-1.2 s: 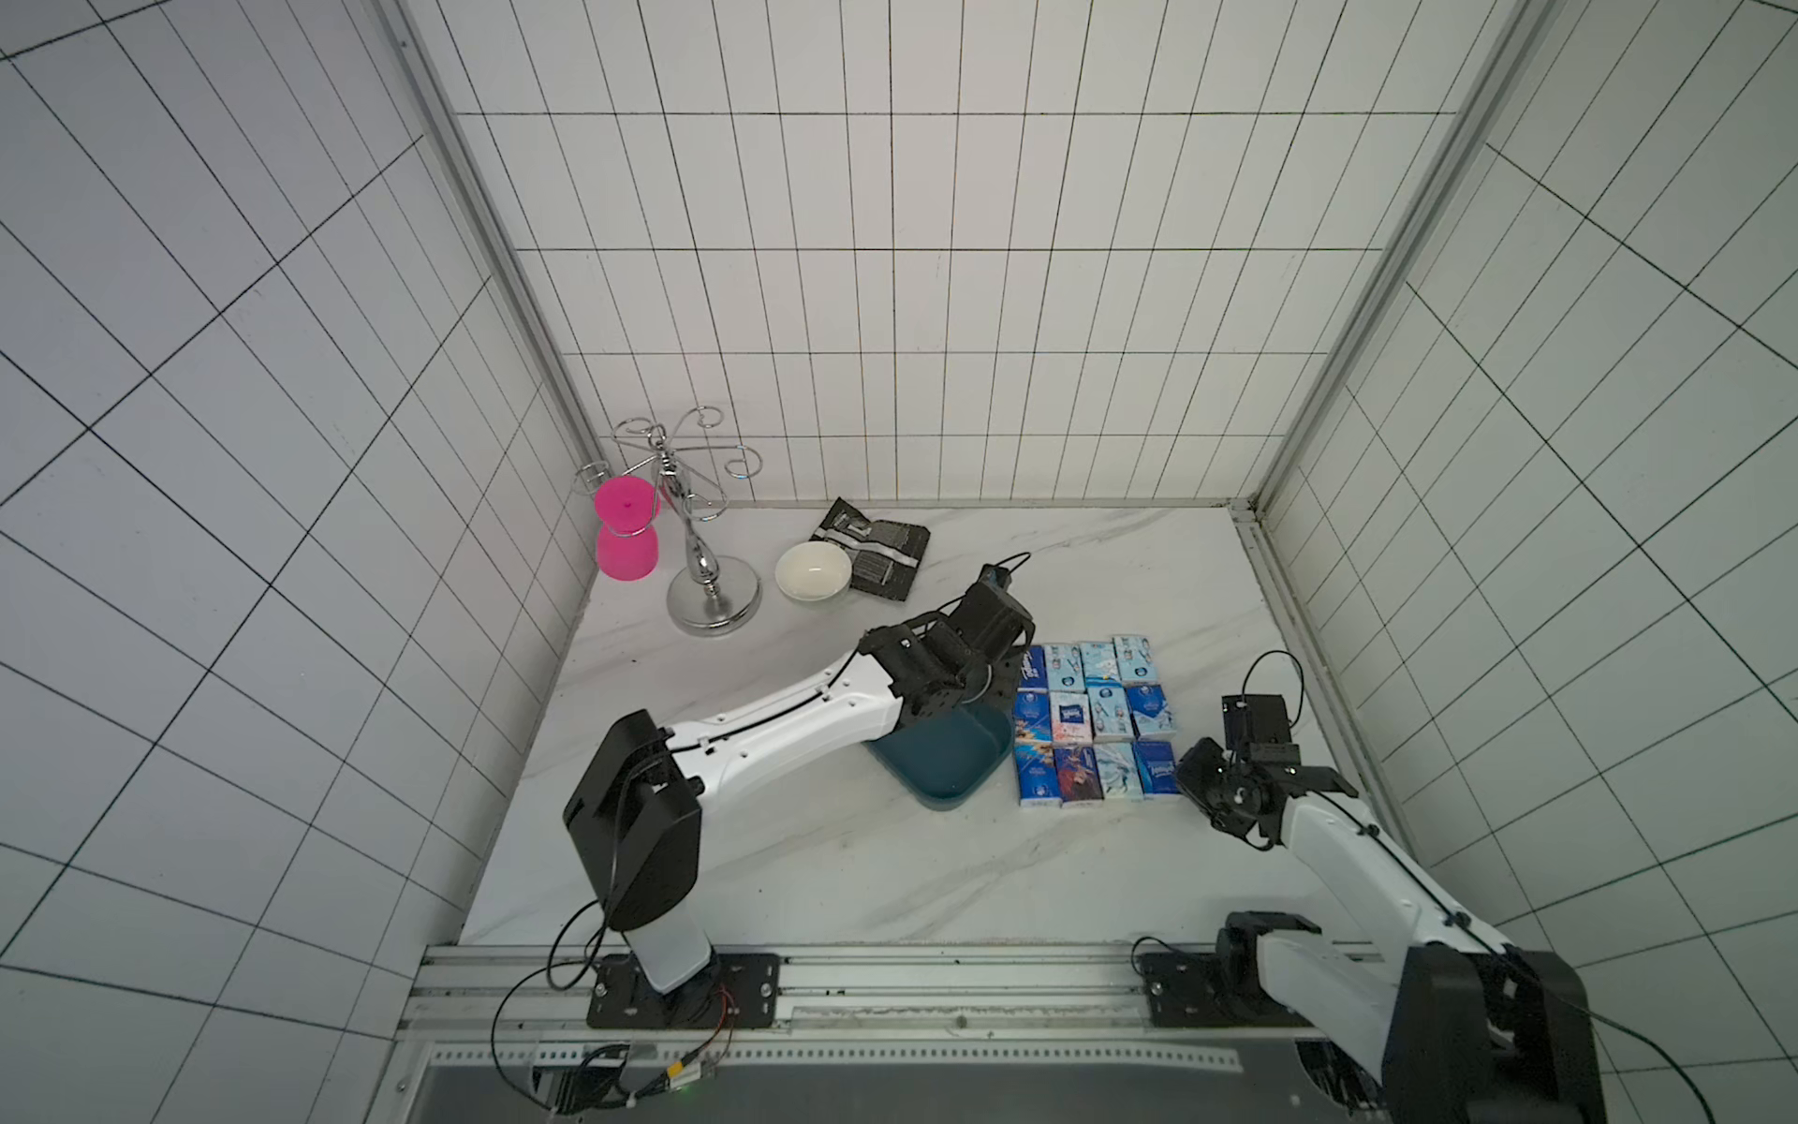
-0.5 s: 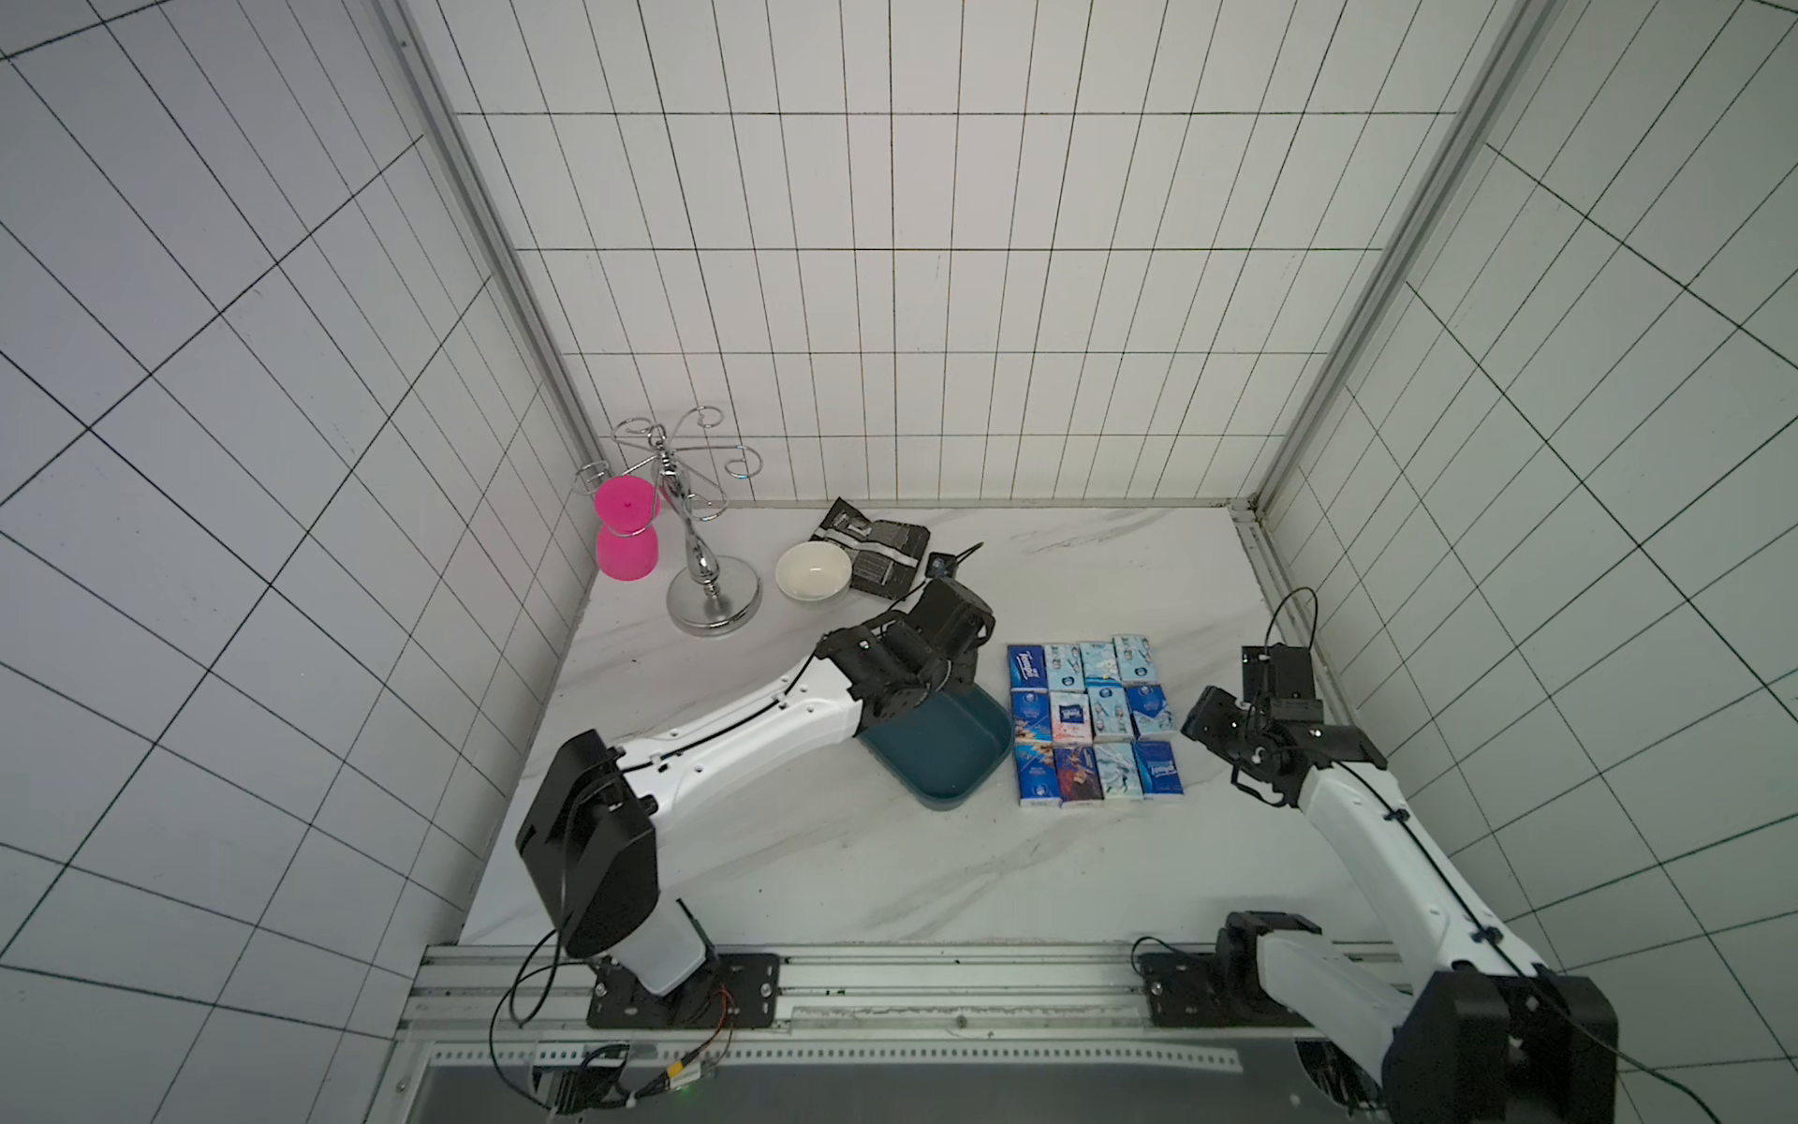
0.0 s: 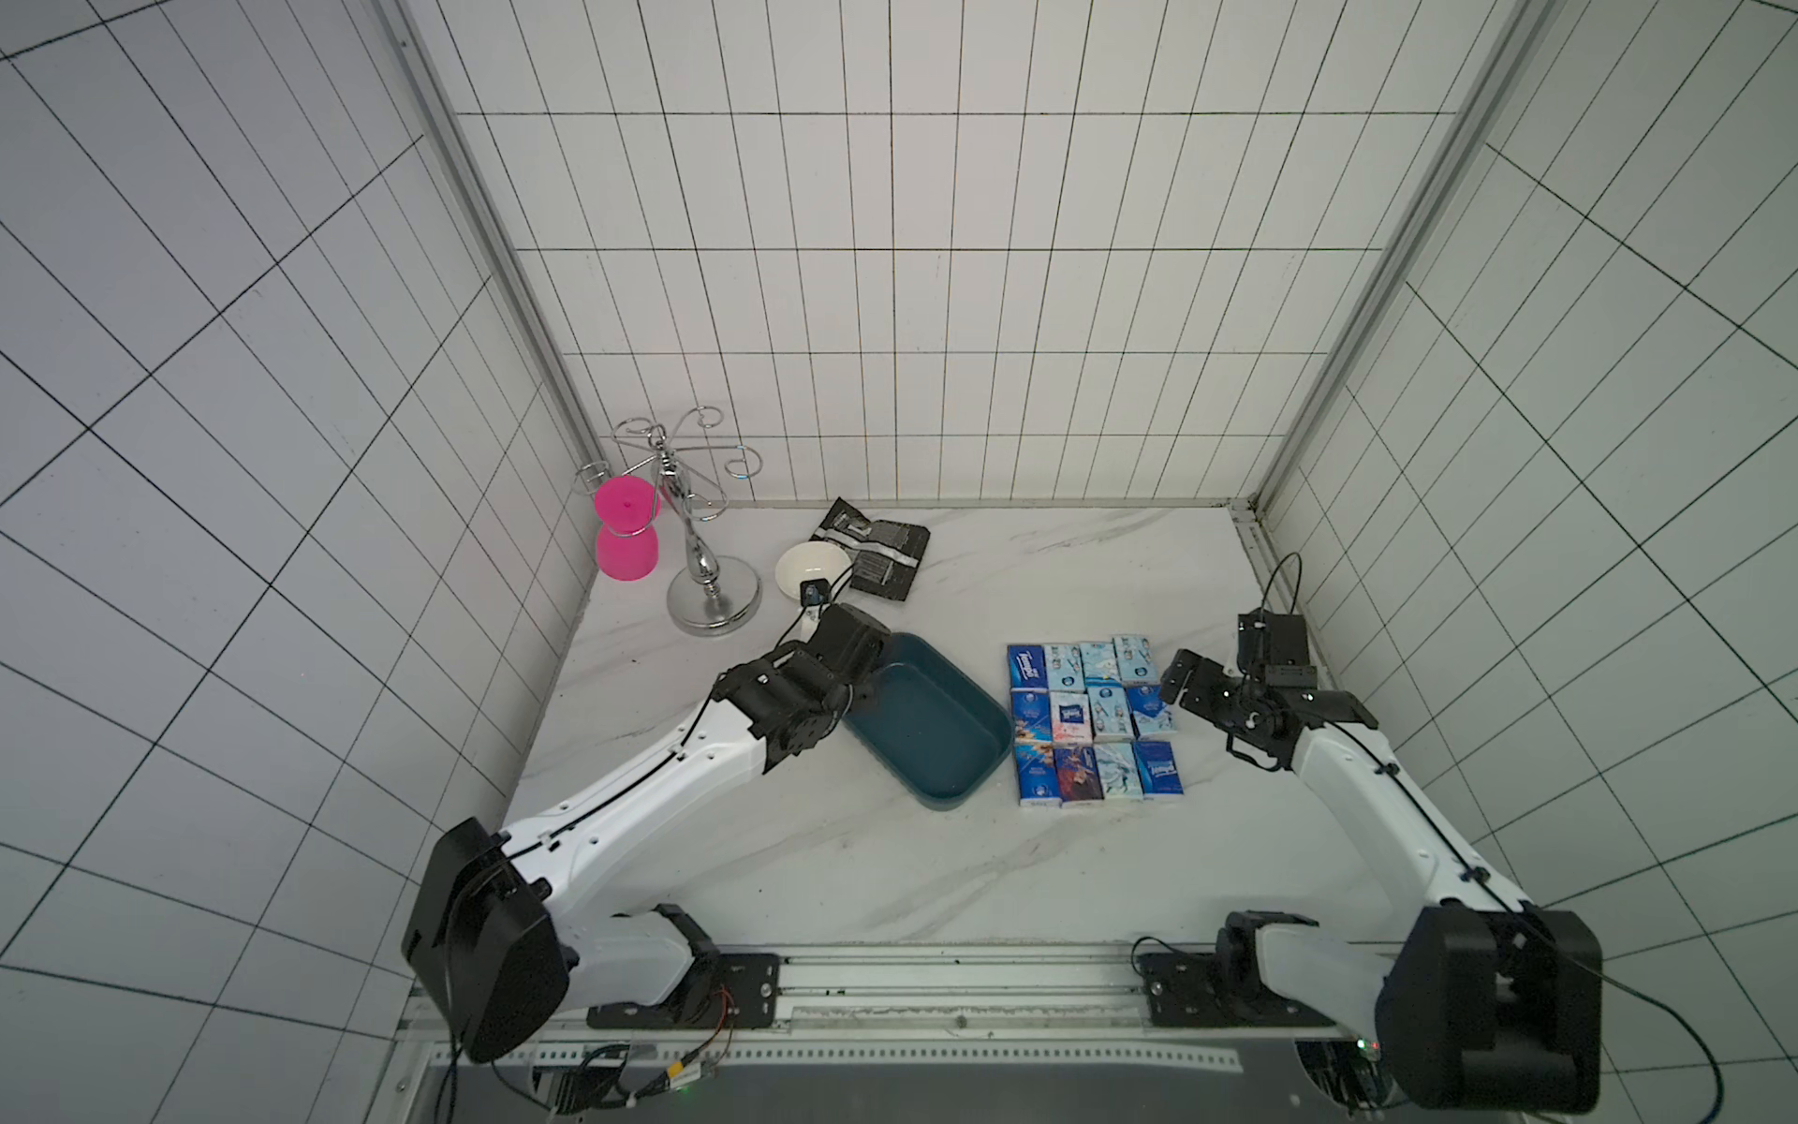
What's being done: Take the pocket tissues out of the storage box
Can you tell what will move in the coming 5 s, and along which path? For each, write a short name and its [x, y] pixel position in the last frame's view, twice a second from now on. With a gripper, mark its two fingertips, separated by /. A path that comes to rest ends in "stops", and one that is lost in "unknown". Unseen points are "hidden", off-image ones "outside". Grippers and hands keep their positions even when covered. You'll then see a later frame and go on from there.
robot's left gripper: [824, 673]/[860, 668] [848, 728]/[880, 721] [849, 729]/[869, 724] [837, 719]/[843, 717] [830, 703]/[833, 702] [824, 692]/[828, 691] [837, 682]/[840, 681] [828, 669]/[861, 656] [748, 651]/[813, 620] [688, 652]/[751, 611] [625, 647]/[687, 611]
robot's right gripper: [1166, 677]/[1232, 710] [1160, 674]/[1226, 703] [1152, 673]/[1218, 702] [1145, 674]/[1211, 702] [1142, 675]/[1208, 701] [1139, 676]/[1205, 701] [1134, 677]/[1200, 701] [1135, 677]/[1202, 700] [1161, 657]/[1233, 680] [1214, 650]/[1286, 676] [1208, 639]/[1277, 663]

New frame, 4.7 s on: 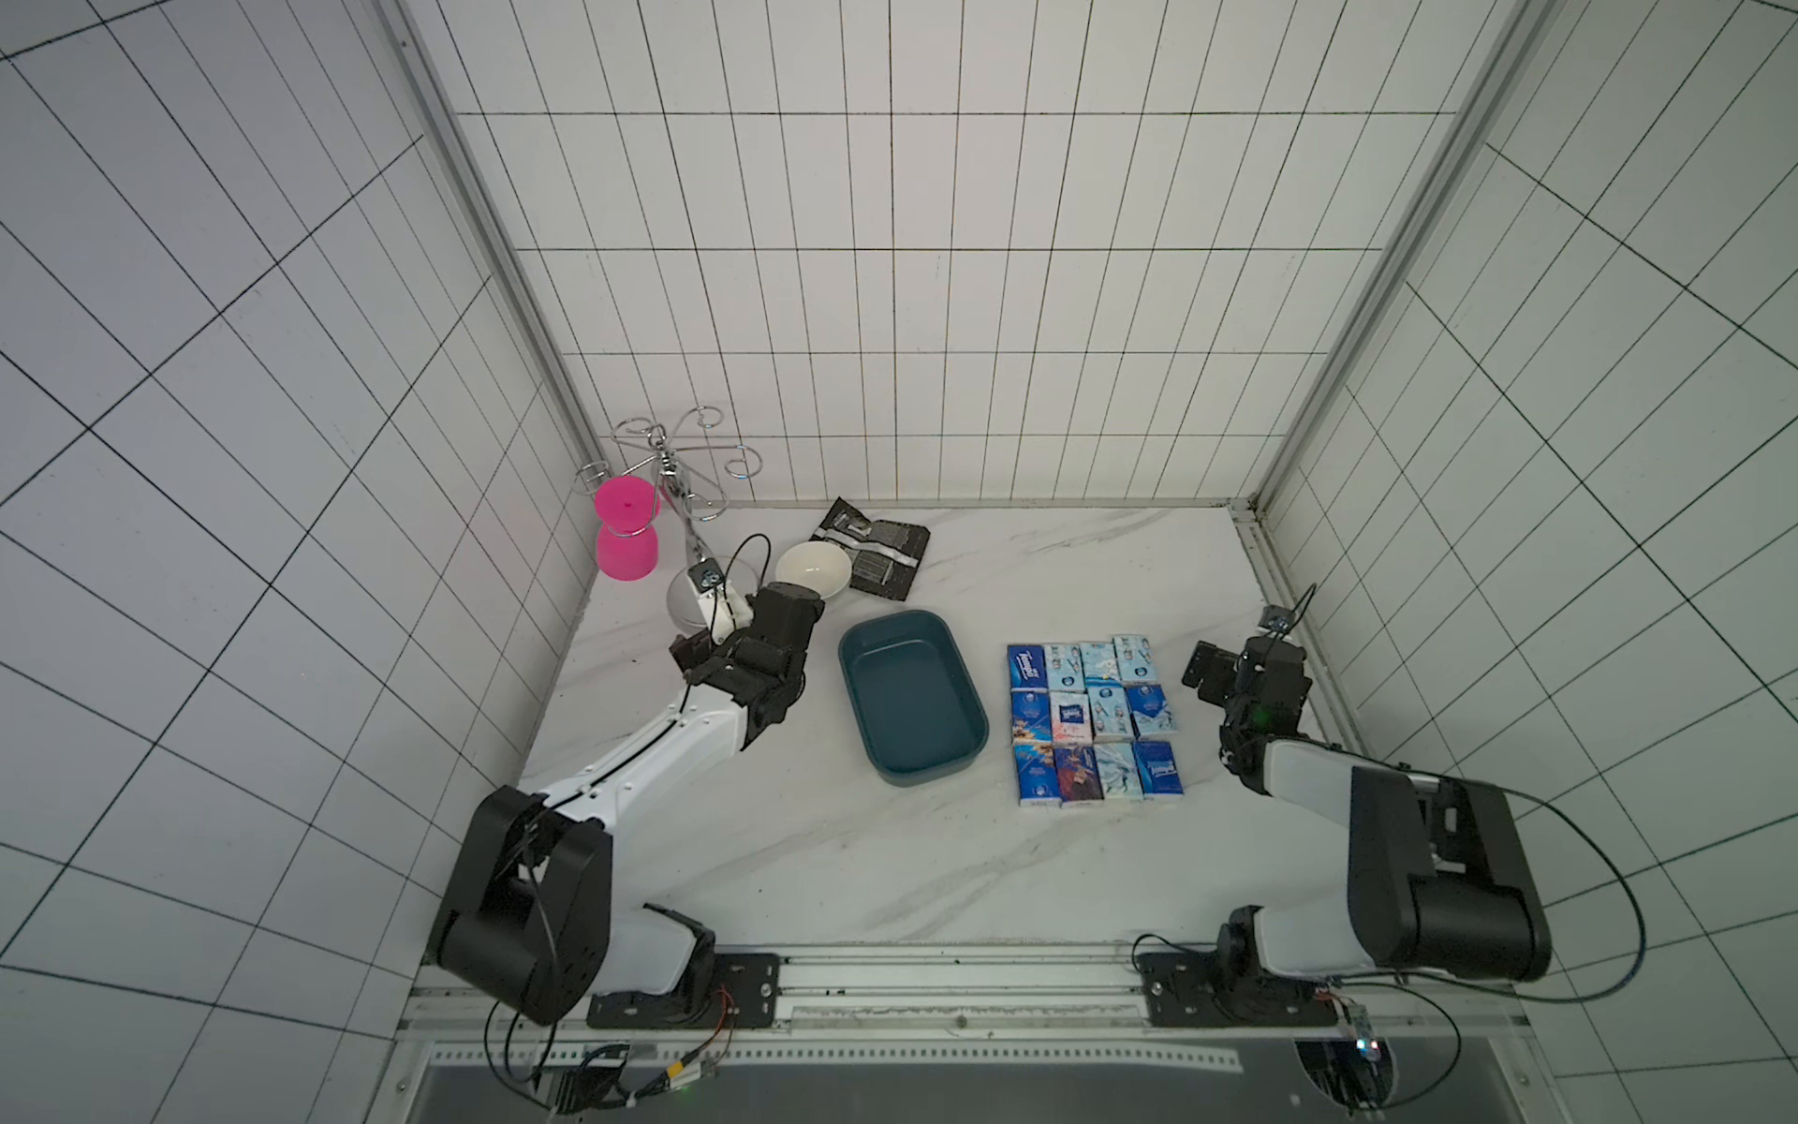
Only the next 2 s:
robot's left gripper: [682, 639]/[746, 602] [619, 650]/[684, 619] [673, 645]/[738, 630] stops

